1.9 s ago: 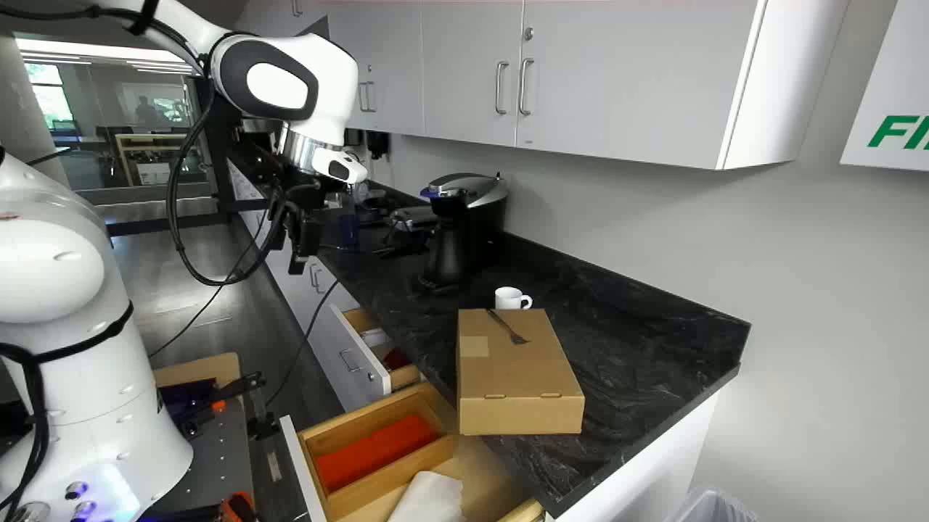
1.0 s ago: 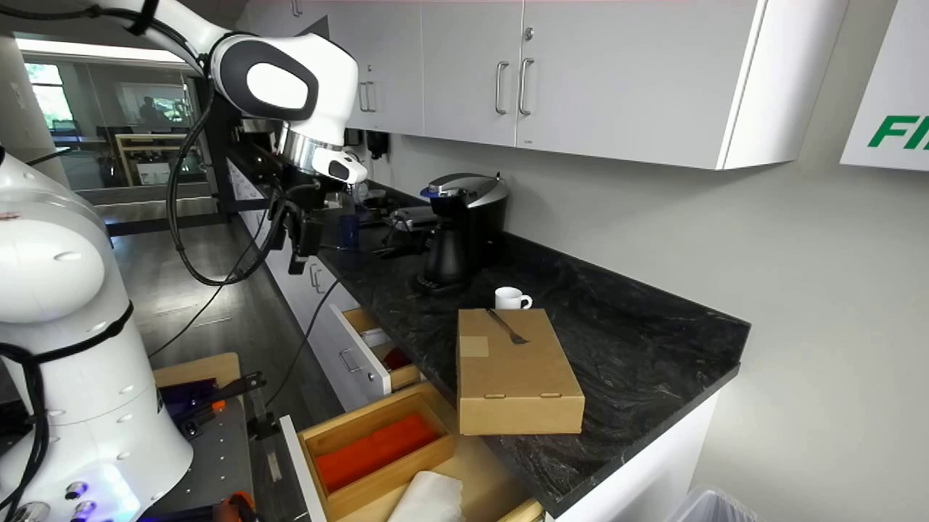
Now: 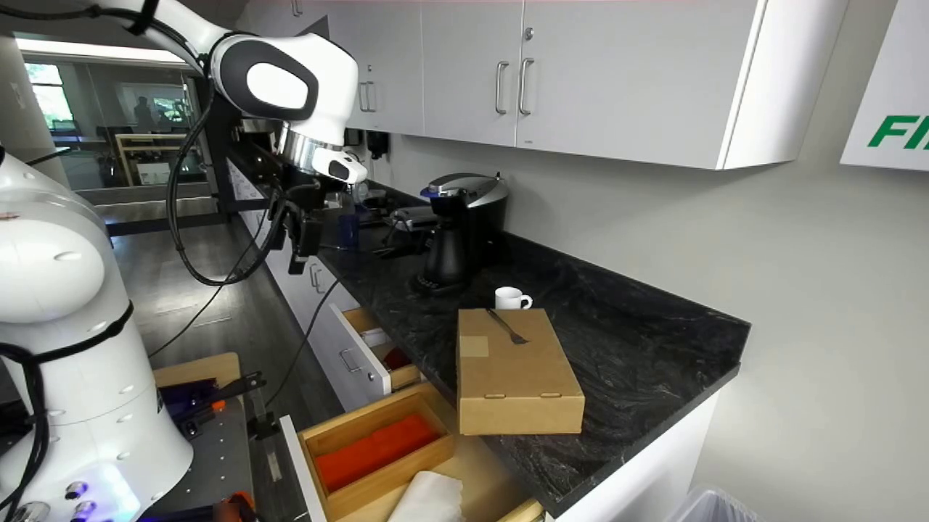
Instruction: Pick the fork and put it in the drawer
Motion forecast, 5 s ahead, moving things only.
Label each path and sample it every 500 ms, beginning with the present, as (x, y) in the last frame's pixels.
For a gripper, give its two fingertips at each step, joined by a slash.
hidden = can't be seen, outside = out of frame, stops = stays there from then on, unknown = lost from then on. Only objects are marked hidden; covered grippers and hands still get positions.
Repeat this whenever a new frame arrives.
gripper: (297, 272)/(278, 250) (297, 272)/(278, 250) (297, 272)/(278, 250) (332, 270)/(311, 251) (388, 271)/(363, 253) (429, 262)/(402, 247) (440, 267)/(412, 252) (452, 264)/(423, 251) (482, 259)/(449, 247) (503, 269)/(469, 260) (503, 285)/(469, 276)

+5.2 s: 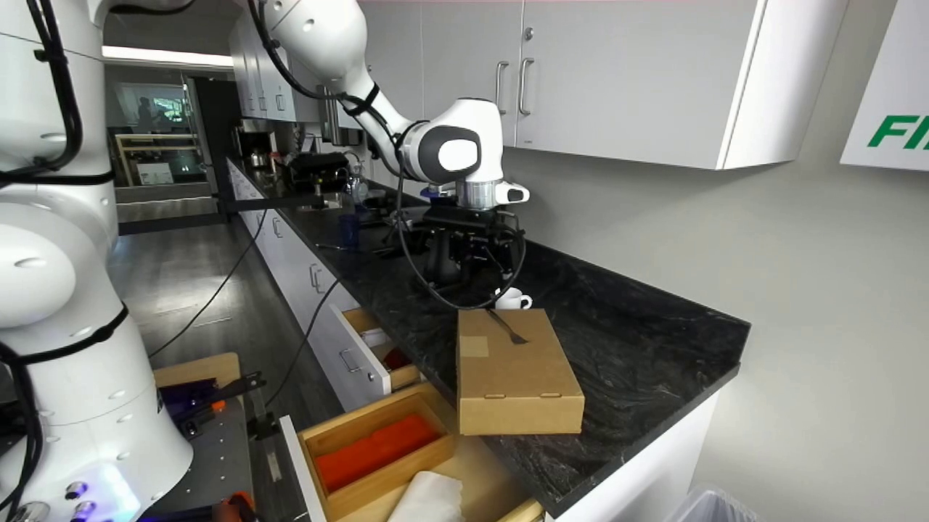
gripper: (504, 288)/(469, 280) (501, 298)/(461, 294) (503, 300)/(461, 303) (496, 298)/(455, 304) (489, 302)/(451, 311) (489, 302)/(451, 311) (495, 302)/(457, 312) (524, 298)/(491, 309) (537, 304)/(505, 313) (530, 300)/(498, 304) (526, 302)/(493, 302)

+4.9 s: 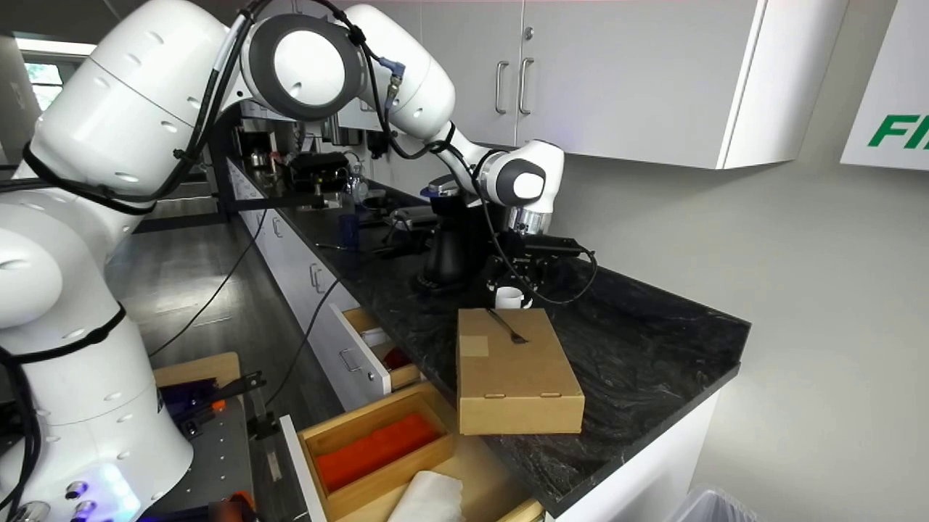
gripper: (527, 301)/(495, 301) (522, 304)/(490, 304) (511, 306)/(478, 305) (515, 311)/(483, 315) (520, 319)/(489, 329) (529, 313)/(500, 327) (522, 312)/(491, 324) (517, 313)/(486, 323) (507, 320)/(491, 326) (501, 323)/(497, 324) (502, 319)/(499, 320)

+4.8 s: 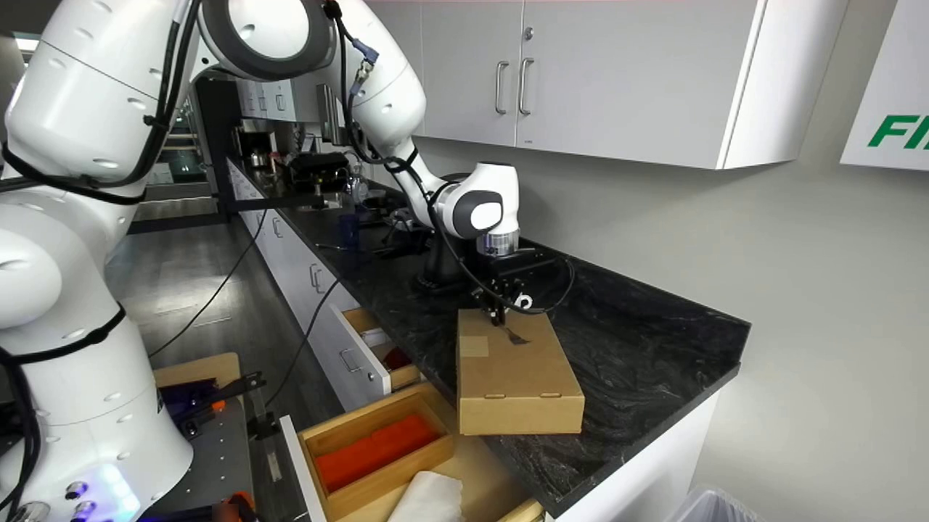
metal fork: (507, 328) (501, 319) (490, 321) (468, 337) (444, 337) (424, 339) (402, 345) (382, 354) (370, 360) stops
gripper: (502, 323)/(498, 324) (501, 311)/(497, 312) (485, 316)/(482, 317) (457, 335)/(455, 337) (436, 337)/(436, 339) (416, 341)/(417, 342) (393, 350)/(394, 352) (375, 355)/(376, 357) (359, 362)/(361, 364) stops

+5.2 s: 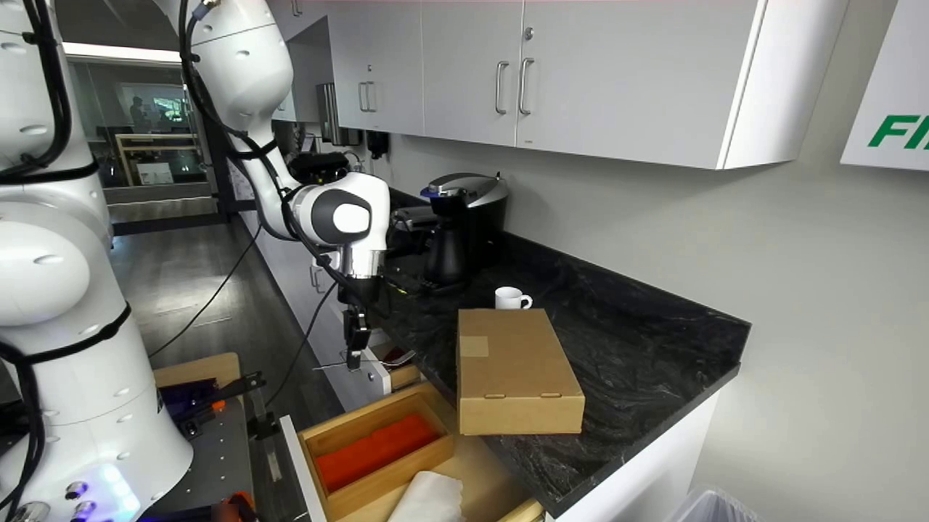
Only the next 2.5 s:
metal fork: (364, 361) (375, 364) (385, 367) (380, 369) (373, 384) (372, 445)
gripper: (354, 364)/(355, 366) (370, 372)/(371, 374) (374, 370)/(375, 372) (369, 372)/(370, 374) (367, 374)/(368, 377) (366, 370)/(371, 384)

